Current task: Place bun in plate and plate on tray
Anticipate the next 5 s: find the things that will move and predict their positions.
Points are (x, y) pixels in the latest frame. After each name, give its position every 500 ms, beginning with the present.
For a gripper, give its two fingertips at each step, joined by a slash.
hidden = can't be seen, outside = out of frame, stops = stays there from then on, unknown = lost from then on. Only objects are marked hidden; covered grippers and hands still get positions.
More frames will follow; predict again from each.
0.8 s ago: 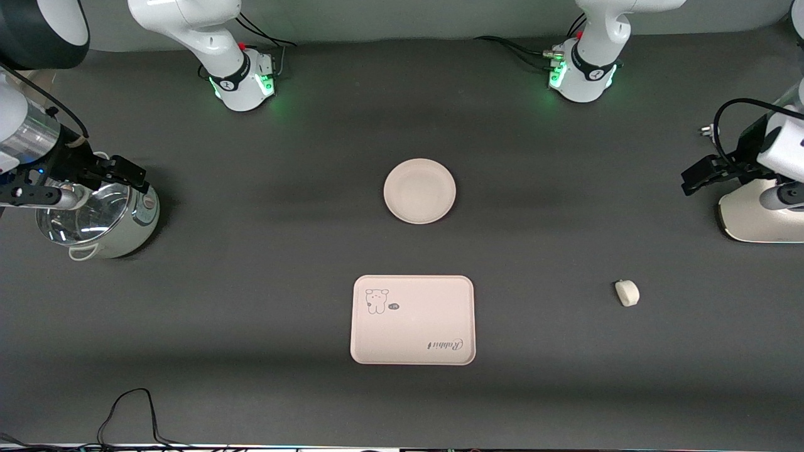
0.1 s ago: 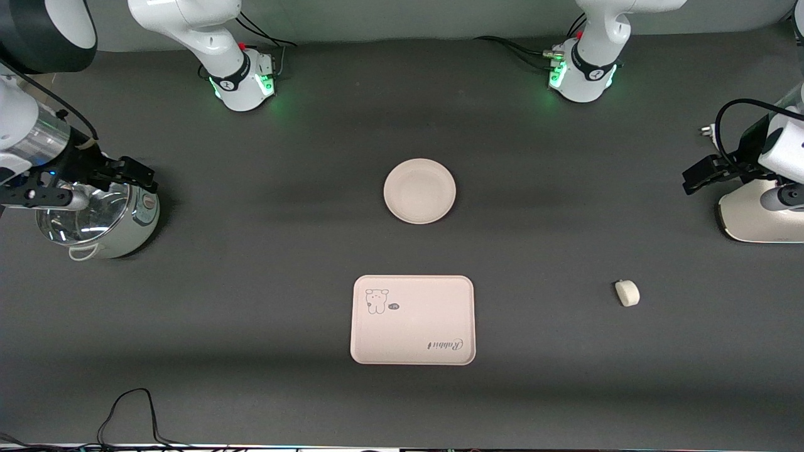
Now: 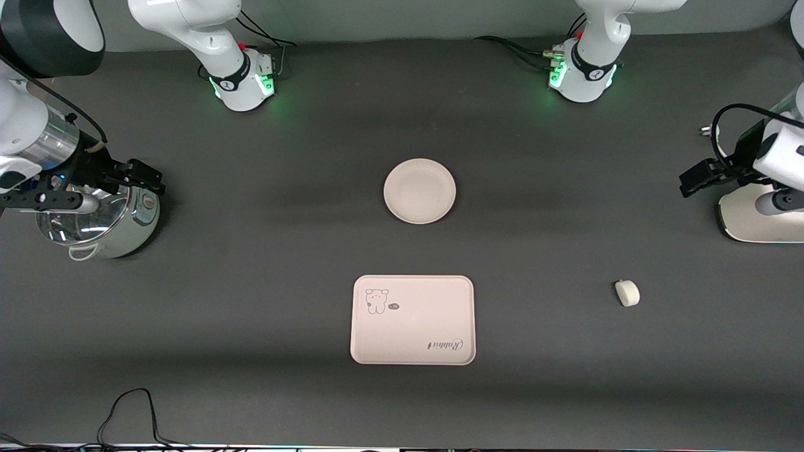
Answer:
small white bun: (627, 293) (627, 293) (627, 293) (627, 293) (627, 293) (640, 282) (690, 222) hidden hidden hidden hidden
robot's left gripper: (685, 192)/(737, 182) (677, 234)/(727, 224) (639, 289)/(678, 279) (613, 289)/(646, 280) (612, 290)/(641, 281) (621, 289)/(630, 287) (681, 219)/(694, 216) (566, 161)/(580, 158) (434, 173)/(446, 169) (413, 182)/(423, 178) (409, 189)/(425, 183)
robot's right gripper: (119, 191)/(162, 192) (128, 196)/(170, 197) (144, 204)/(184, 204) (148, 203)/(187, 203) (149, 205)/(188, 205) (153, 204)/(193, 204) (158, 204)/(197, 205) (177, 209)/(216, 210) (202, 217)/(240, 217) (225, 222)/(262, 221) (262, 229)/(298, 225)

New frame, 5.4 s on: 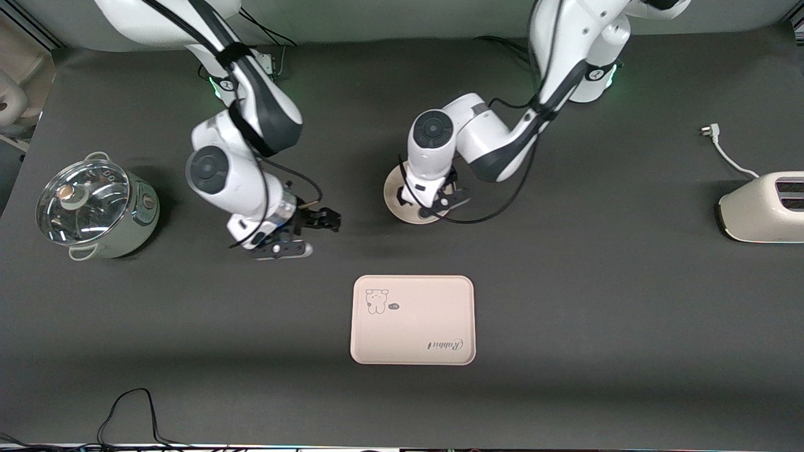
small white bun: hidden (418, 192) (418, 192) (422, 197) (427, 208) (430, 244) (414, 308) (418, 324) stops
round beige plate: (420, 191) (420, 191) (420, 191) (423, 197) (429, 209) (431, 247) (415, 311) (418, 326) stops
robot's left gripper: (411, 202)/(441, 188) (561, 259)/(602, 241) (659, 259)/(705, 244) (695, 230)/(750, 219) (693, 218)/(746, 207) (704, 209)/(757, 197) (703, 209)/(756, 197) (700, 209)/(752, 197) (697, 209)/(750, 198) (699, 209)/(752, 197) (704, 208)/(757, 196)
robot's right gripper: (301, 231)/(336, 228) (346, 211)/(376, 208) (368, 199)/(397, 196) (382, 197)/(393, 196) (393, 204)/(394, 204) (392, 241)/(393, 241) (376, 309)/(377, 309) (372, 320)/(383, 322) (279, 315)/(315, 320) (135, 219)/(177, 226) (93, 161)/(136, 164)

